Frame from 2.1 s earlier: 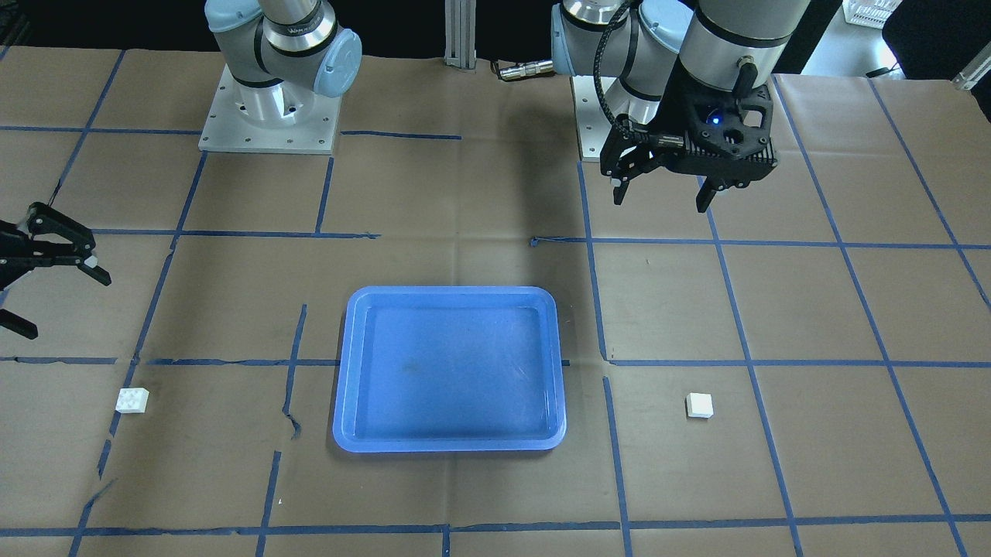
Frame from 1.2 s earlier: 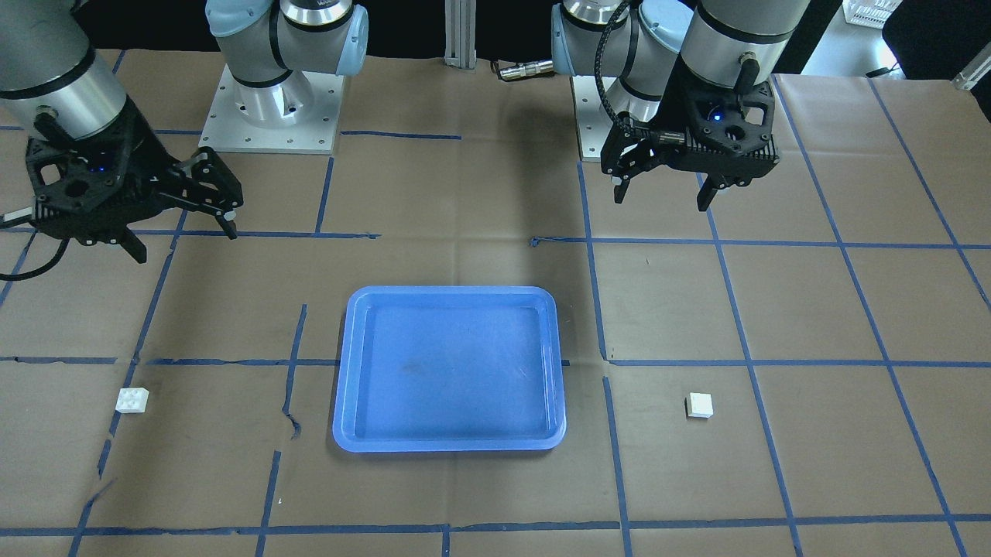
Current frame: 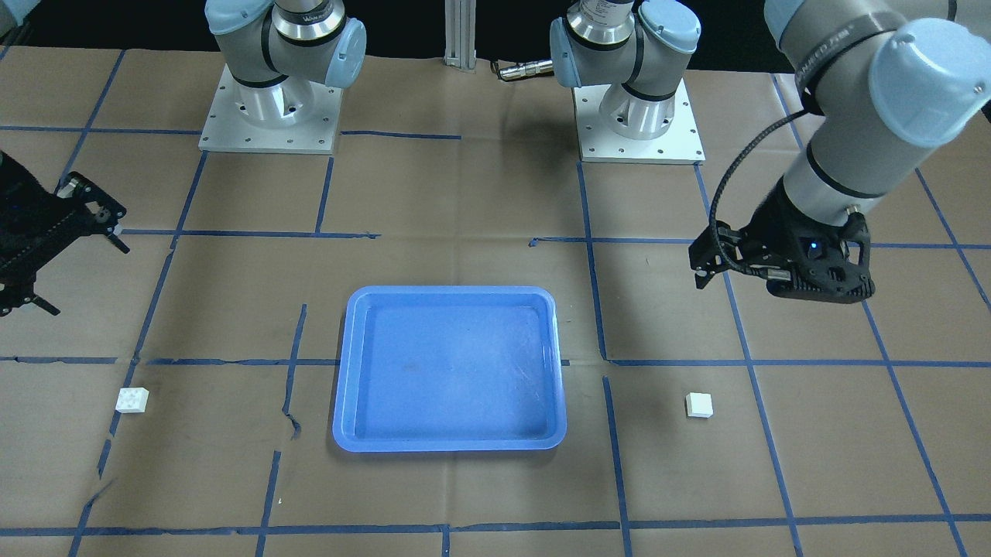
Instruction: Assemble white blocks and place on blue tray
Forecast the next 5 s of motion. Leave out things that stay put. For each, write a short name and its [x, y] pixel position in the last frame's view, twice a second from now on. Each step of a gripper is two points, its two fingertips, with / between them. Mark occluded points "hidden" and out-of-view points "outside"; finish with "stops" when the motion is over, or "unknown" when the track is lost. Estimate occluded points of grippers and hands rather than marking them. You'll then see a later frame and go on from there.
white block: [700, 405] [700, 405] [700, 406] [702, 406] [703, 407] [672, 401] [632, 393] [575, 374] [517, 356] [477, 344] [473, 344]
white block: [132, 401] [132, 401] [132, 401] [132, 401] [132, 401] [132, 404] [133, 407] [142, 406] [152, 406] [176, 399] [232, 381]
robot's left gripper: [768, 290]/[699, 283] [767, 368]/[705, 359] [741, 392]/[686, 384] [728, 394]/[679, 386] [711, 394]/[690, 391] [716, 395]/[695, 391] [645, 386]/[627, 373] [525, 350]/[516, 331] [491, 346]/[487, 327] stops
robot's right gripper: [122, 254]/[58, 310] [71, 303]/[37, 368] [96, 346]/[81, 405] [128, 376]/[111, 432] [139, 383]/[121, 439] [137, 387]/[120, 440] [137, 398]/[127, 431] [126, 407]/[118, 429] [125, 406]/[116, 429] [193, 379]/[186, 403] [250, 360]/[244, 383]

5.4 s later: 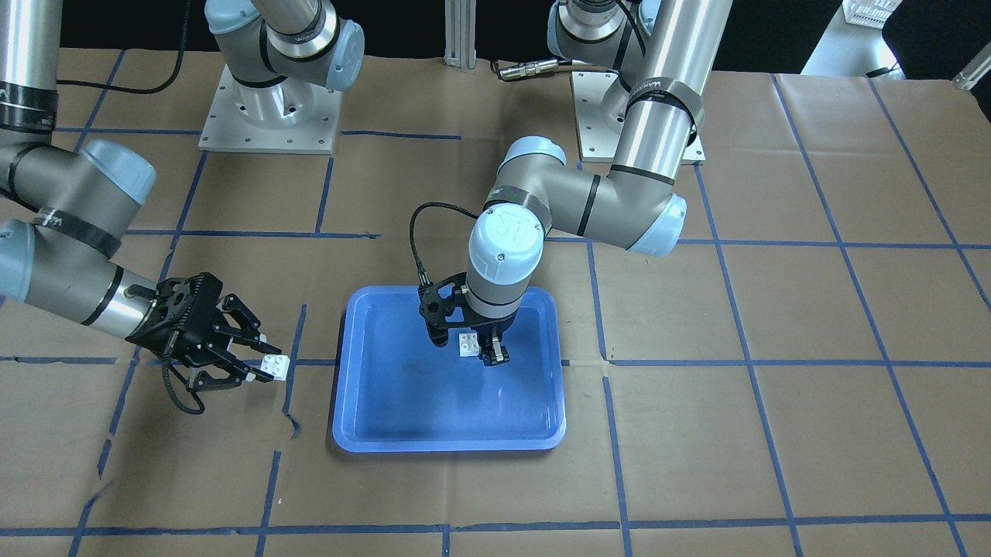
white block: [274, 367] [313, 369] [352, 372] [396, 366] [443, 353] [449, 351] [446, 350] stops
robot's left gripper: [483, 351]/[476, 329] [485, 350]/[474, 312] [509, 292]/[493, 249] [555, 234]/[529, 189] [641, 192]/[581, 154] [670, 184]/[596, 181] [675, 184]/[601, 187] stops
robot's right gripper: [278, 356]/[271, 378] [296, 358]/[289, 379] [339, 363]/[331, 384] [404, 353]/[397, 374] [450, 343]/[446, 362] [457, 339]/[454, 358] [453, 344]/[450, 363] [447, 339]/[444, 358] stops

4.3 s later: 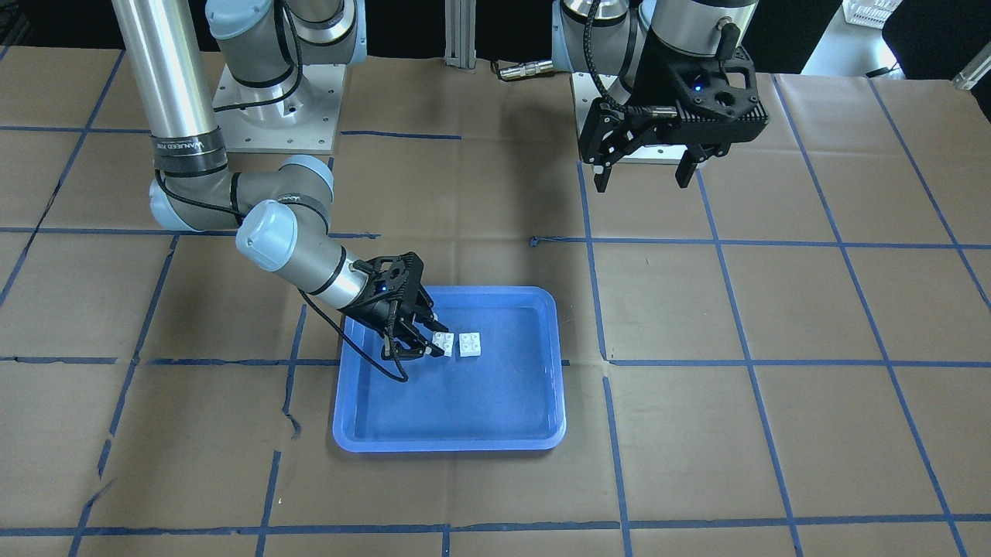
robot's right gripper: [446, 334]/[442, 353] [447, 333]/[444, 352] [449, 334]/[446, 353] [452, 333]/[449, 352] [454, 332]/[451, 350] [454, 332]/[451, 350] [454, 332]/[451, 351] [454, 326]/[450, 356] [448, 322]/[439, 370] [397, 297]/[375, 350] [305, 276]/[245, 314]

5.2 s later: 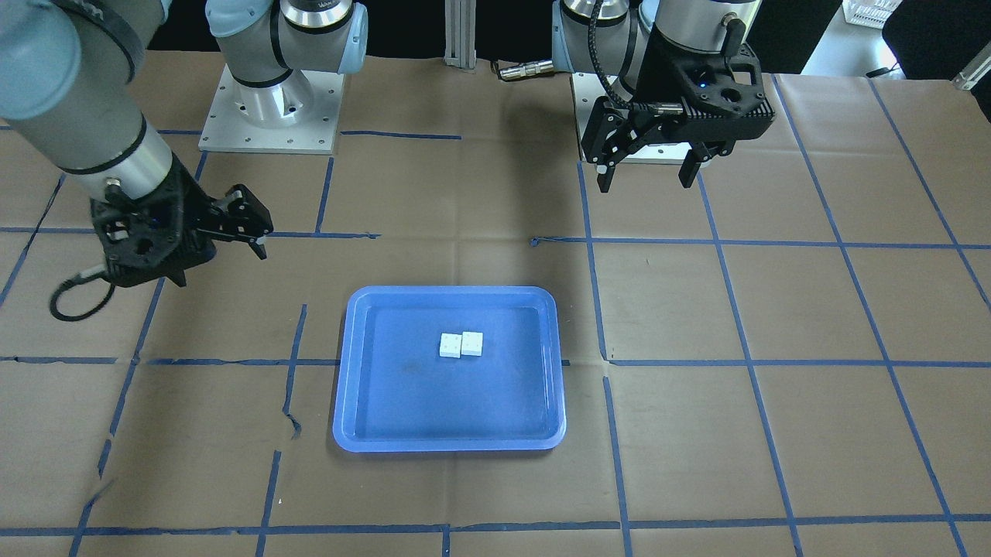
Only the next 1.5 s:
robot's right gripper: [268, 258]/[197, 285] [246, 212]/[163, 210] [254, 208]/[173, 200] [231, 207]/[151, 197]

